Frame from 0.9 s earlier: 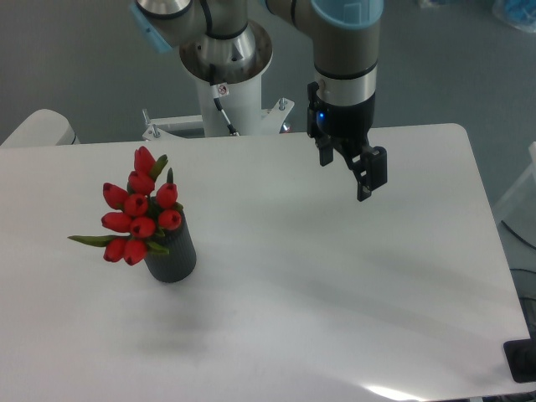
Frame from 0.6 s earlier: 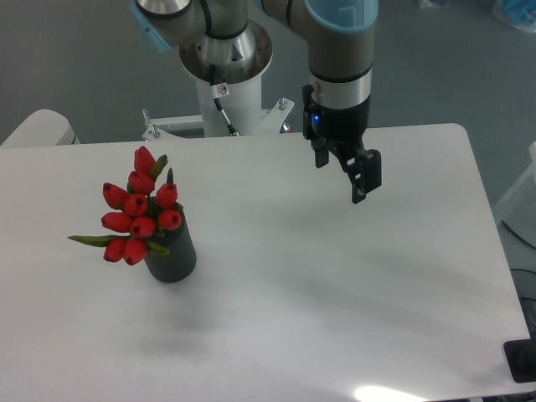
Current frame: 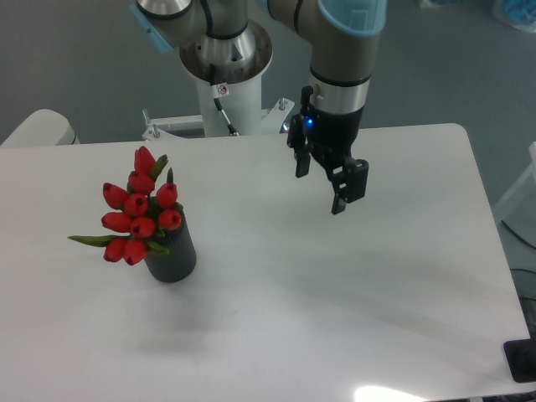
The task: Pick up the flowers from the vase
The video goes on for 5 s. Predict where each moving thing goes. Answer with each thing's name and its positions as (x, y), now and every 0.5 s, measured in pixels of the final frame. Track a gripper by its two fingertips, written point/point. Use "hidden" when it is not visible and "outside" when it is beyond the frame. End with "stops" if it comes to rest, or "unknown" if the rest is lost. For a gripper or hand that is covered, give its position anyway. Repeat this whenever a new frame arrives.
red tulip bouquet: (142, 215) (142, 215) (142, 215) (142, 215) (142, 215) (142, 215) (142, 215) (142, 215) (139, 214) (131, 213) (129, 206)
gripper: (336, 209)/(302, 176) (296, 220)/(260, 187) (245, 213)/(206, 178) (211, 194)/(174, 158) (192, 211)/(159, 175) (186, 216)/(155, 179) (177, 225)/(147, 188) (170, 228)/(141, 189) (164, 232)/(137, 195) (154, 228)/(139, 207) (158, 229)/(143, 209)

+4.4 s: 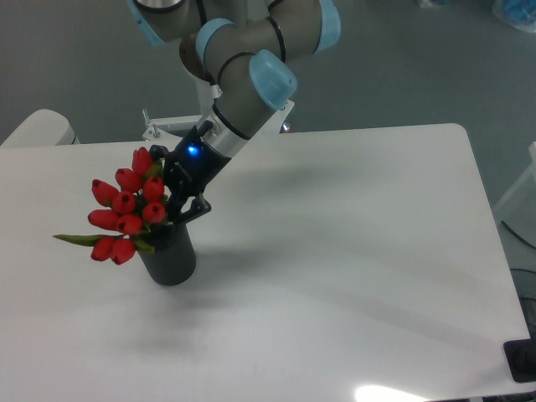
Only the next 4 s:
red tulip bouquet: (131, 214) (129, 207) (127, 200) (122, 189) (118, 169) (127, 154) (180, 158) (242, 174) (271, 195)
gripper: (154, 228)/(138, 206) (157, 229)/(142, 209) (159, 227)/(142, 208) (147, 205)/(127, 186) (134, 183)/(110, 162) (138, 175)/(112, 154) (177, 173)/(148, 154) (264, 204)/(234, 187) (290, 219)/(264, 204)

